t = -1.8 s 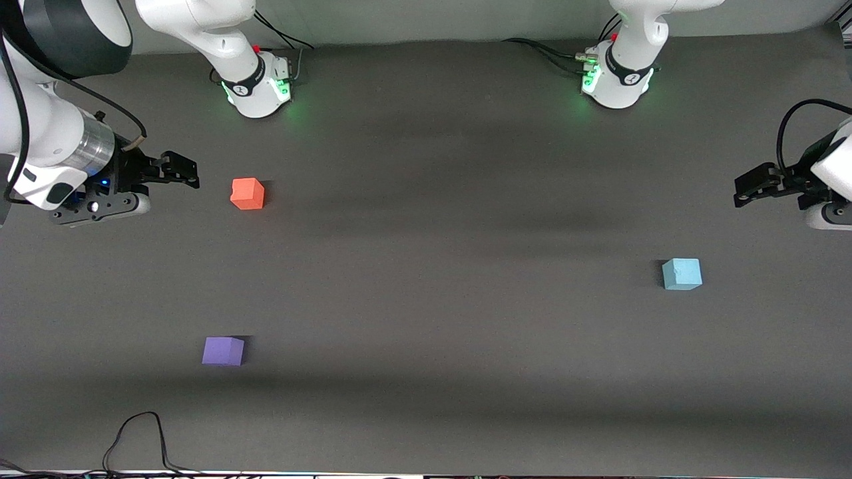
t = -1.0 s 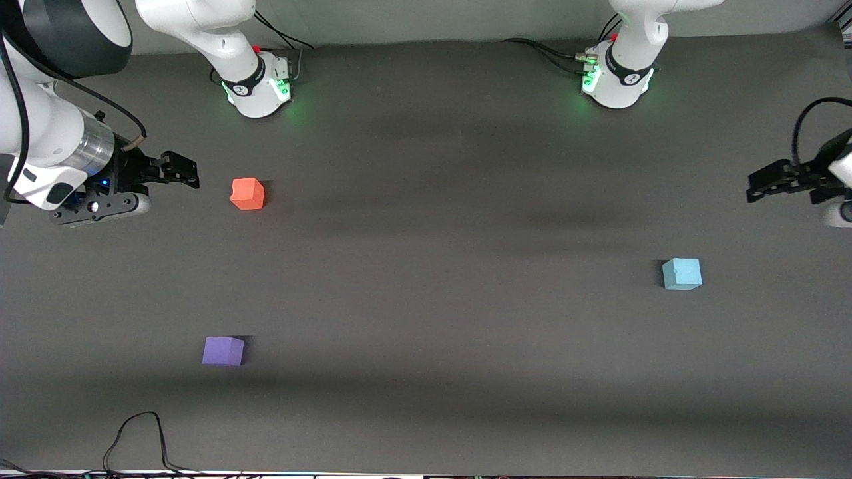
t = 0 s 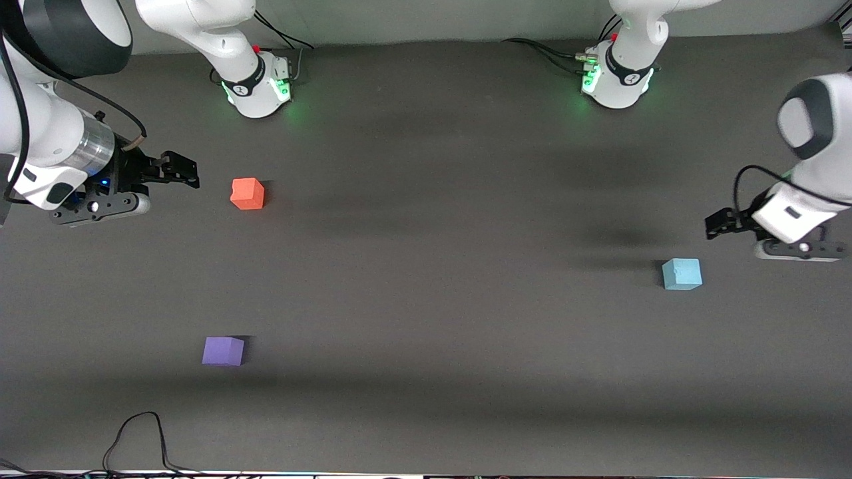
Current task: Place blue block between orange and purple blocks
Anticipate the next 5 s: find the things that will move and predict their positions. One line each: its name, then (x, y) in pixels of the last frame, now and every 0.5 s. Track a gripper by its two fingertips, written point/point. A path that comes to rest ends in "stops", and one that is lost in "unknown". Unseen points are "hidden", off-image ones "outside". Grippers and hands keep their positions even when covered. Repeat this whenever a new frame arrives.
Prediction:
light blue block: (682, 274) (682, 274) (682, 274) (682, 274) (690, 274) (713, 274) hidden hidden hidden (414, 242) hidden
robot's left gripper: (710, 236)/(756, 237) (680, 255)/(720, 257) (667, 269)/(705, 271) (668, 274)/(705, 278) (672, 278)/(695, 281) (690, 283)/(713, 286) (722, 264)/(749, 266) (564, 254)/(590, 251) (419, 242)/(441, 239) (402, 247)/(421, 245) (394, 253)/(429, 249)

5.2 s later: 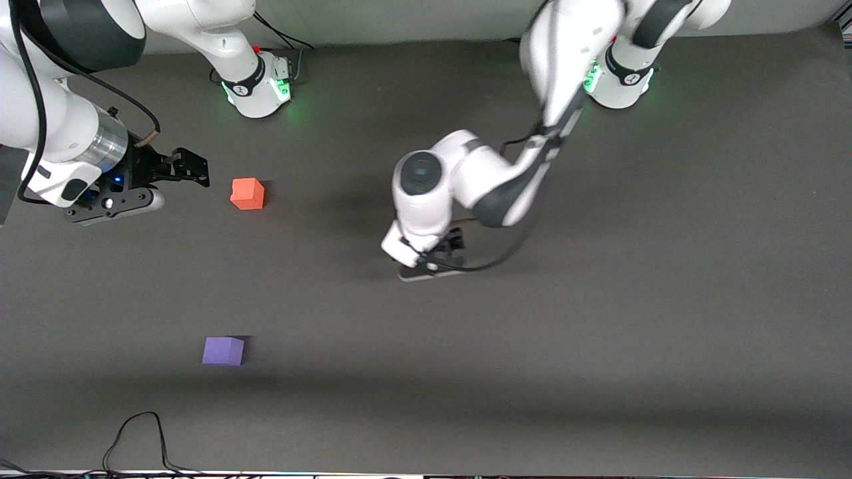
light blue block: hidden (413, 243) (413, 243) (413, 243) (413, 243) (413, 243) (413, 243) (409, 242) (401, 237) (383, 223) (321, 177)
robot's left gripper: (409, 261)/(448, 254) (568, 257)/(617, 249) (706, 246)/(756, 243) (735, 217)/(791, 216) (724, 210)/(780, 209) (722, 209)/(777, 208) (716, 209)/(772, 209) (722, 211)/(778, 211) (722, 211)/(778, 210) (724, 210)/(780, 209) (727, 206)/(784, 206)
robot's right gripper: (159, 193)/(206, 182) (153, 191)/(201, 180) (186, 182)/(233, 169) (310, 161)/(357, 154) (380, 189)/(424, 185) (393, 222)/(431, 216) (394, 236)/(428, 229) (393, 248)/(425, 241) (397, 252)/(416, 248) (373, 226)/(396, 222) (312, 174)/(340, 169)

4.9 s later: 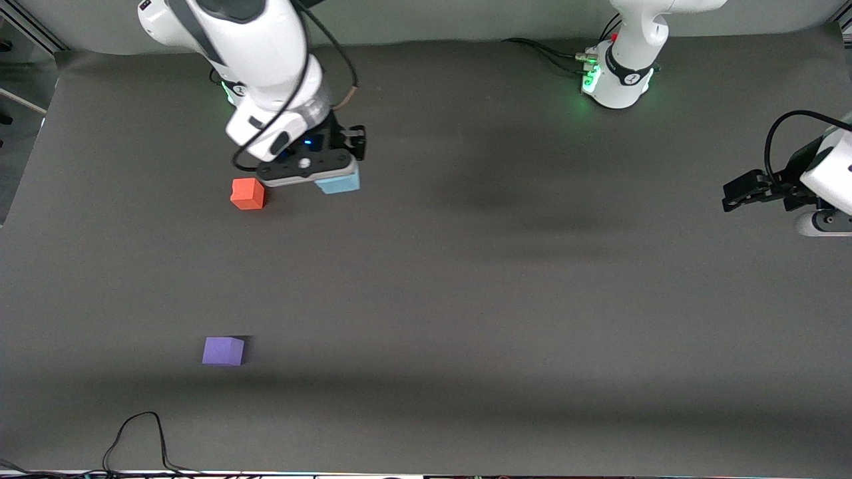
light blue block: (337, 174) (224, 194) (153, 214) (200, 257) (222, 274) (230, 279) stops
robot's right gripper: (323, 174)/(350, 170) (203, 197)/(230, 190) (138, 217)/(163, 212) (185, 261)/(207, 257) (218, 283)/(238, 279) (217, 282)/(237, 279) (210, 281)/(245, 274) (204, 278)/(240, 267) (171, 264)/(215, 251) (163, 232)/(211, 220) (125, 215)/(173, 205)

